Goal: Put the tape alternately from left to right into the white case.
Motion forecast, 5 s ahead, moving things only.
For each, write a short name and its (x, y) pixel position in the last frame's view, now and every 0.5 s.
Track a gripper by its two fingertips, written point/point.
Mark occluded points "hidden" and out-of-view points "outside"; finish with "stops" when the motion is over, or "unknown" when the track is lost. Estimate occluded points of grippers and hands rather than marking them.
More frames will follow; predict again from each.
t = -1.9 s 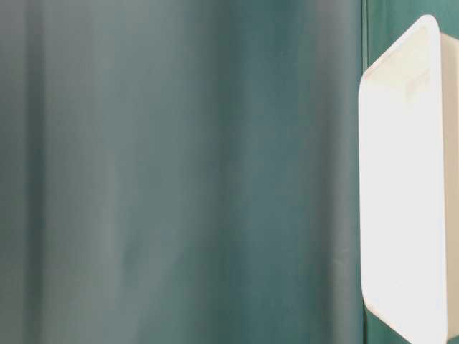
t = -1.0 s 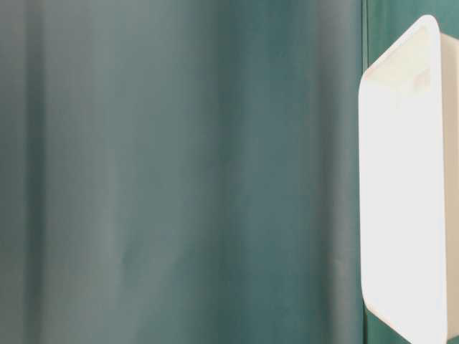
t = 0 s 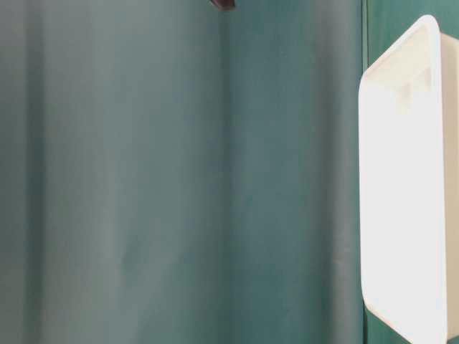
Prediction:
robot's left gripper: outside outside (326, 334)/outside (326, 334)/outside (325, 333)/outside (325, 332)/outside (325, 333)/outside (324, 330)/outside (324, 329)/outside (330, 334)/outside (331, 335)/outside
robot's right gripper: outside/(232, 8) (308, 23)/(297, 53) (356, 58)/(335, 79) (358, 58)/(337, 79) (361, 52)/(339, 78) (394, 9)/(366, 63) outside/(399, 72) outside outside outside outside

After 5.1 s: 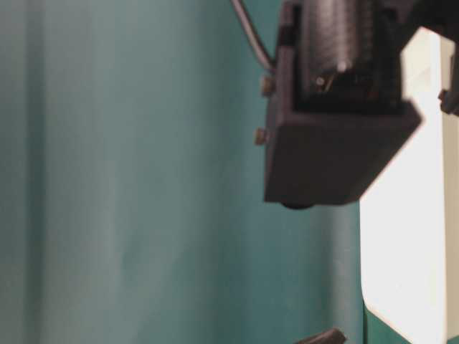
white tape roll: hidden hidden hidden hidden hidden hidden (376, 119) (391, 122) (402, 125) stops
robot's right gripper: outside outside outside outside outside (409, 129)/(405, 128) (365, 124)/(362, 122) (380, 121)/(377, 119) (385, 130)/(361, 112) (379, 131)/(356, 114) (366, 109)/(339, 110)

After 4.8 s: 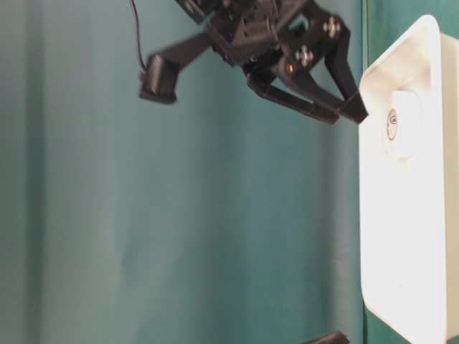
robot's left gripper: (335, 338)/outside (335, 337)/outside (336, 338)/outside outside outside outside outside outside outside outside outside
robot's right gripper: (362, 126)/(337, 118) (371, 90)/(342, 104) (398, 58)/(360, 94) (406, 57)/(371, 89) (407, 57)/(372, 89) (407, 57)/(372, 89) (413, 57)/(377, 89) (423, 57)/(384, 89) stops

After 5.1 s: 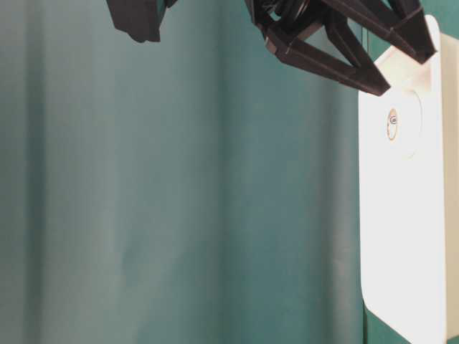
yellow tape roll: hidden (438, 342) (382, 307) (391, 284) (396, 274) (418, 267) (428, 263) stops
robot's left gripper: outside outside (361, 305)/(369, 311) (365, 277)/(375, 280) (370, 268)/(380, 270) (360, 266)/(396, 272) (360, 266)/(396, 272) (343, 265)/(380, 279) (365, 323)/outside outside outside
robot's right gripper: (426, 57)/(386, 89) (425, 57)/(386, 89) (424, 57)/(386, 89) (424, 57)/(386, 89) (425, 57)/(386, 89) (428, 54)/(389, 87) (433, 54)/(392, 86) (433, 54)/(393, 86) (433, 54)/(393, 86) (433, 54)/(393, 86) (441, 94)/(397, 121)

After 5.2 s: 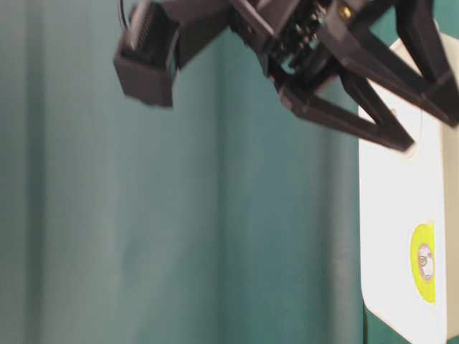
teal tape roll: hidden hidden hidden hidden hidden hidden hidden hidden (458, 321) (405, 255) (376, 212)
robot's right gripper: (457, 124)/(408, 144) outside/(428, 213) outside/(447, 270) outside outside outside outside outside outside (425, 276)/(419, 273) (386, 226)/(381, 223)

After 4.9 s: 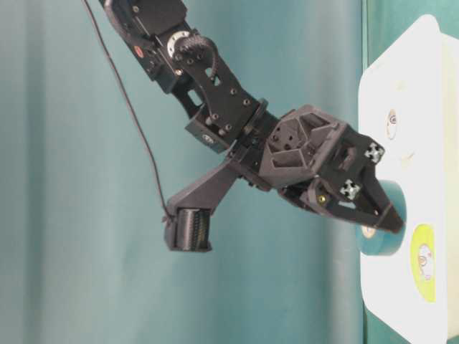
teal tape roll: (381, 218) (359, 192) (357, 193) (375, 193) (393, 193) (407, 193) stops
robot's left gripper: outside outside outside outside outside outside outside outside outside outside (445, 316)/outside
robot's right gripper: (392, 233)/(387, 230) (368, 205)/(365, 203) (365, 206)/(362, 203) (380, 213)/(353, 191) (383, 210)/(356, 188) (382, 178)/(354, 163) (386, 146)/(355, 144) (379, 81)/(351, 94) (382, 53)/(353, 73) stops

